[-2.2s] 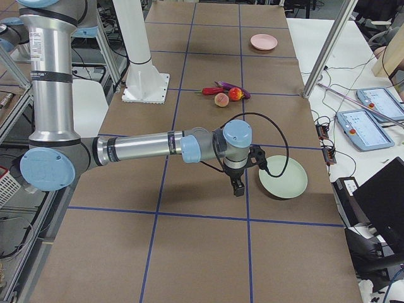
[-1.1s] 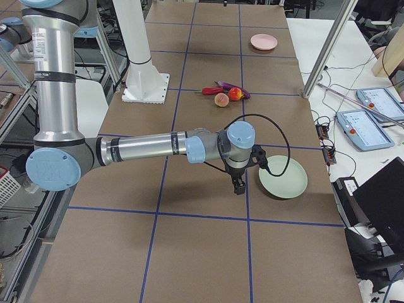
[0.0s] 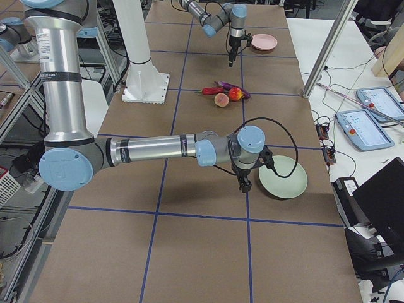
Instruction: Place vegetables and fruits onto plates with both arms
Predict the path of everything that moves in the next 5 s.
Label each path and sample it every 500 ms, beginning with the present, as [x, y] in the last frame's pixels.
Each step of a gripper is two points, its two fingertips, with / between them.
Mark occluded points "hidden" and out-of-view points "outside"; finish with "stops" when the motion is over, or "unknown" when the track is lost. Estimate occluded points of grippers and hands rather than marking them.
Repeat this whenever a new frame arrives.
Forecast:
purple eggplant: [234, 89] [234, 89] [234, 89] [237, 85] [244, 75] [252, 63] [262, 44] [268, 35] [269, 37] stops
robot's left gripper: [234, 61]/[230, 67] [236, 73]/[232, 79] [235, 81]/[230, 87] [233, 84]/[228, 90] [233, 84]/[230, 88] [246, 58]/[245, 61] [255, 39]/[257, 42] [263, 33]/[265, 36] [265, 34]/[267, 36] [265, 32]/[271, 37] [267, 29]/[274, 35]
robot's right gripper: [234, 168]/[241, 188] [234, 164]/[241, 184] [233, 164]/[240, 183] [233, 164]/[240, 183] [233, 163]/[240, 182] [237, 144]/[241, 162] [237, 112]/[237, 129] [227, 96]/[226, 109] [222, 94]/[220, 107] [222, 93]/[219, 105] [222, 90]/[219, 103]

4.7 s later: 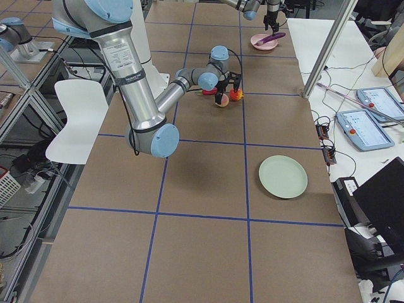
pink-yellow peach: [222, 100] [222, 100] [222, 100] [222, 100] [222, 100] [222, 100] [231, 101] [241, 103] [254, 115] [269, 143] [284, 170]
robot's left gripper: [266, 30]/[273, 36] [267, 29]/[274, 35] [268, 29]/[274, 35] [268, 29]/[274, 35] [268, 29]/[275, 34] [268, 29]/[275, 34] [268, 29]/[275, 34] [269, 31]/[276, 36] [257, 52]/[263, 56] [242, 67]/[249, 70] [222, 82]/[228, 89]
robot's right gripper: [223, 92]/[219, 104] [222, 90]/[219, 102] [222, 92]/[219, 104] [224, 92]/[221, 104] [223, 93]/[220, 105] [223, 94]/[220, 105] [223, 94]/[220, 104] [234, 92]/[231, 103] [260, 109]/[257, 120] [279, 137]/[277, 149] [286, 164]/[285, 176]

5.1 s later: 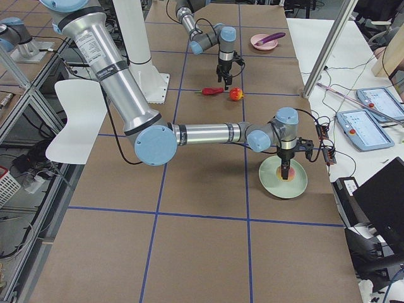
red chili pepper: [211, 91] [211, 91] [212, 91] [212, 91] [221, 83] [240, 65] [251, 55] [262, 45] [269, 40] [269, 42] [270, 44]
pink-yellow peach: [285, 173] [288, 188] [285, 187] [283, 185] stops
robot's left gripper: [220, 83]/[227, 90] [213, 84]/[218, 92] [208, 86]/[211, 95] [207, 89]/[209, 96] [215, 87]/[216, 90] [240, 59]/[241, 61] [257, 39]/[260, 41] [265, 37]/[268, 39] [267, 37]/[270, 40] [266, 36]/[273, 41] [267, 35]/[274, 40]
robot's right gripper: [286, 165]/[285, 177] [286, 165]/[285, 179] [286, 160]/[286, 174] [283, 145]/[283, 160] [281, 132]/[279, 148] [269, 110]/[265, 125] [256, 99]/[251, 113] [250, 97]/[245, 111] [248, 96]/[243, 110] [238, 90]/[233, 103] [235, 84]/[229, 97]

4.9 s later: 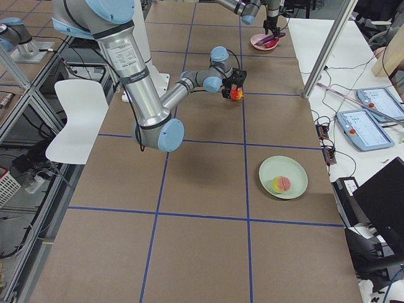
red pomegranate: [236, 94] [236, 94] [236, 94] [237, 95] [246, 101] [255, 107] [264, 117] [272, 136] [280, 156] [285, 169] [285, 169]
robot's left gripper: [266, 35]/[274, 40] [267, 35]/[274, 40] [266, 35]/[274, 41] [266, 36]/[273, 42] [265, 37]/[273, 43] [266, 37]/[273, 42] [265, 36]/[272, 41] [265, 35]/[271, 41] [265, 36]/[271, 41] [261, 31]/[266, 36] [251, 15]/[251, 20]
robot's right gripper: [235, 85]/[230, 98] [236, 85]/[229, 97] [236, 86]/[230, 98] [238, 87]/[232, 99] [239, 88]/[233, 98] [247, 92]/[242, 102] [270, 116]/[267, 127] [286, 144]/[283, 156] [287, 156]/[284, 169] [287, 153]/[286, 169] [275, 166]/[275, 185]

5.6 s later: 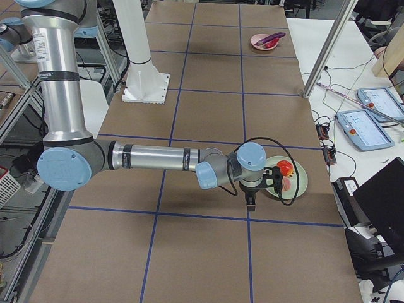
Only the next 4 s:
robot's left gripper: outside/[237, 1] outside outside/[224, 1] stops
robot's right gripper: [249, 185]/[251, 206] [242, 179]/[243, 200] [237, 164]/[239, 185] stops

